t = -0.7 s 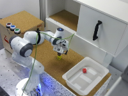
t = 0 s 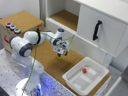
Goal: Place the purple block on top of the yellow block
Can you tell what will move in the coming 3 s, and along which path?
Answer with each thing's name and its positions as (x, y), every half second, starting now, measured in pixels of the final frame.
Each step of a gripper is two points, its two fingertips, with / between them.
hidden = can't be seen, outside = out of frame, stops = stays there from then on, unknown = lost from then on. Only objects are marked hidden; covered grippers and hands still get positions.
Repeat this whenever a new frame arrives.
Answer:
gripper: (62, 52)/(60, 51) (62, 52)/(59, 52) (63, 53)/(58, 51) (65, 51)/(59, 49) (64, 50)/(58, 47) stops

